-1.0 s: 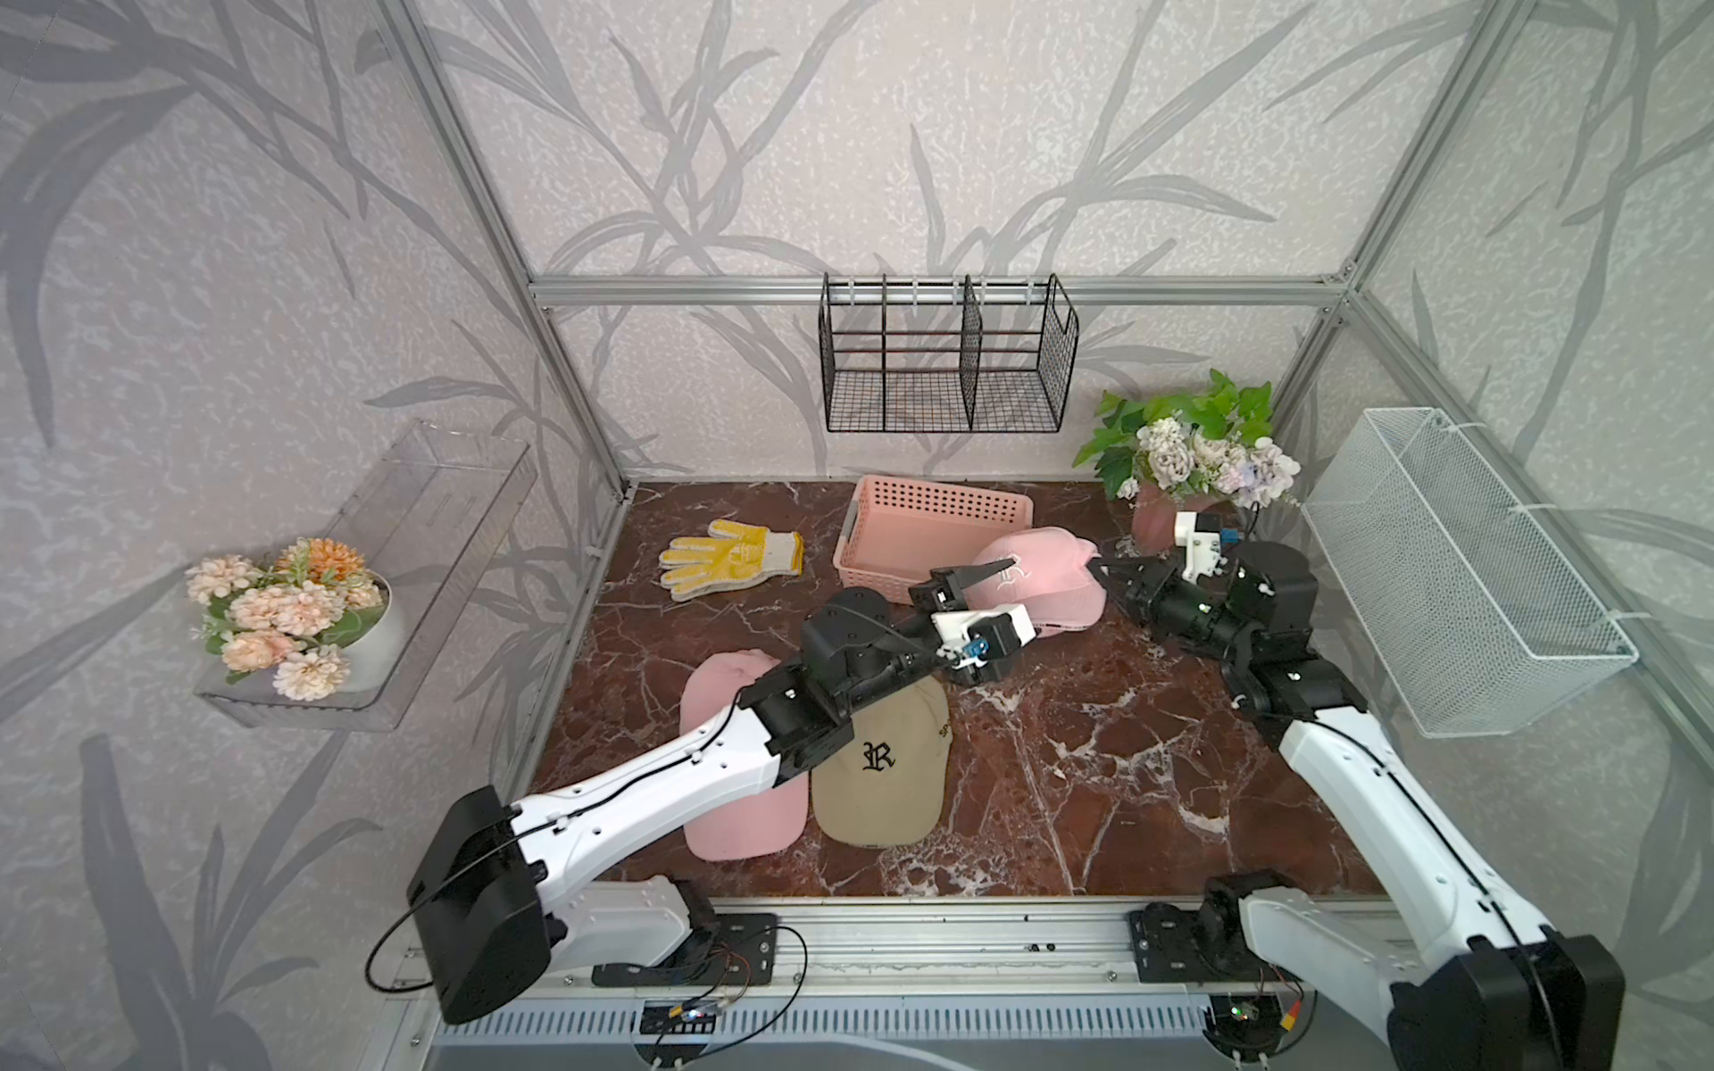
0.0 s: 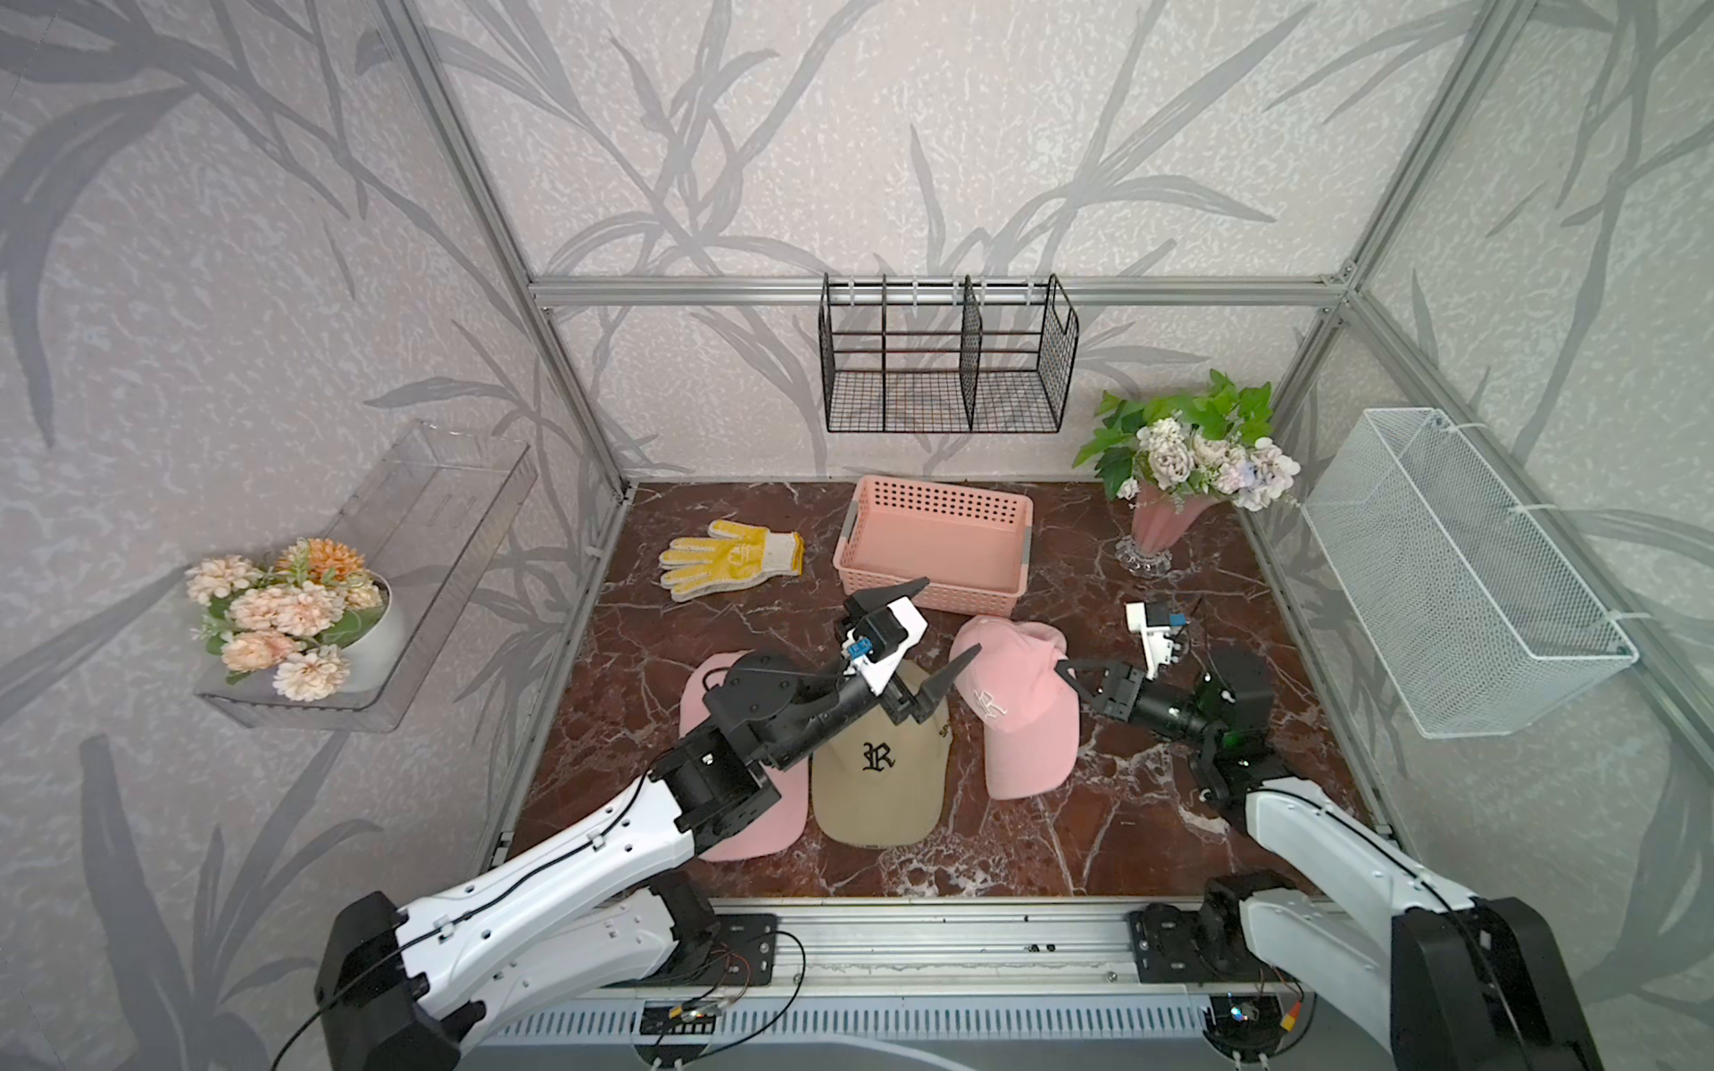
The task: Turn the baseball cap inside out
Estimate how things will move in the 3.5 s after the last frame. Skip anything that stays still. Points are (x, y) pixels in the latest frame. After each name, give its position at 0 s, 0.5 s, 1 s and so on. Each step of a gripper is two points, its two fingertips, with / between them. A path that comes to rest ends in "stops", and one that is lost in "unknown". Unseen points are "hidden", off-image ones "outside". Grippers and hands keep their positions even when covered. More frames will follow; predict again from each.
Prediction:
robot's left gripper: (927, 583)/(977, 646) (914, 577)/(970, 636) (773, 556)/(848, 556) (630, 631)/(700, 599) (641, 632)/(714, 620) (655, 625)/(726, 616) (672, 629)/(740, 623) (674, 627)/(741, 622)
robot's right gripper: (1058, 666)/(1060, 667) (1067, 691)/(1086, 697) (1082, 663)/(1124, 669) (1159, 634)/(1216, 654) (1145, 639)/(1205, 647) (1135, 637)/(1195, 643) (1137, 617)/(1203, 625) (1139, 619)/(1204, 628)

